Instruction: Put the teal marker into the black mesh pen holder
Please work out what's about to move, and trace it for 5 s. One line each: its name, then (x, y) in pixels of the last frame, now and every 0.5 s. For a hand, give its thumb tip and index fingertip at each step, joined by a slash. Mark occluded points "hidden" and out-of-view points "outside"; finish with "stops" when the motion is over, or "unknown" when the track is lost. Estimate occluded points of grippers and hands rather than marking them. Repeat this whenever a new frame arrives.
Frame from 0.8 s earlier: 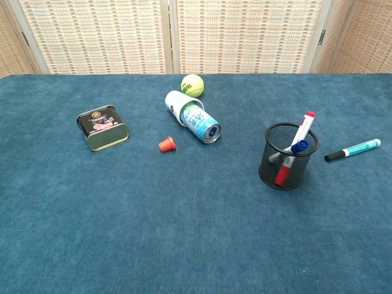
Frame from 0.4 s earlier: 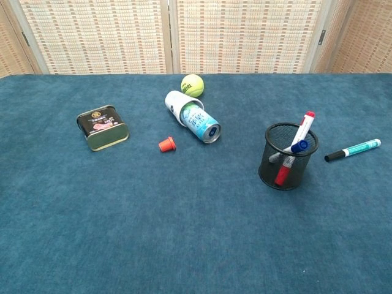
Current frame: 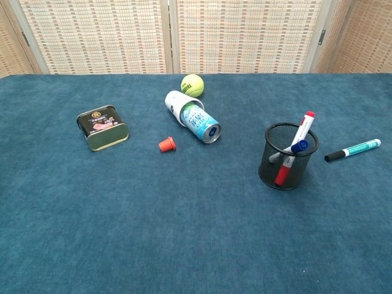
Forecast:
teal marker with black cap: (353, 150) (353, 150) (353, 150) (351, 149) (352, 149) (354, 143) (344, 127) (333, 95) (322, 95) (312, 112) (303, 136)
five-fingered robot hand: outside (372, 166)/(359, 144) (360, 164)/(348, 144) (351, 157)/(343, 144) (350, 155)/(348, 146) (350, 148)/(352, 138) (341, 134)/(345, 123) (329, 103)/(334, 87) (317, 102)/(322, 84) (308, 119)/(313, 102) (304, 133)/(303, 118)

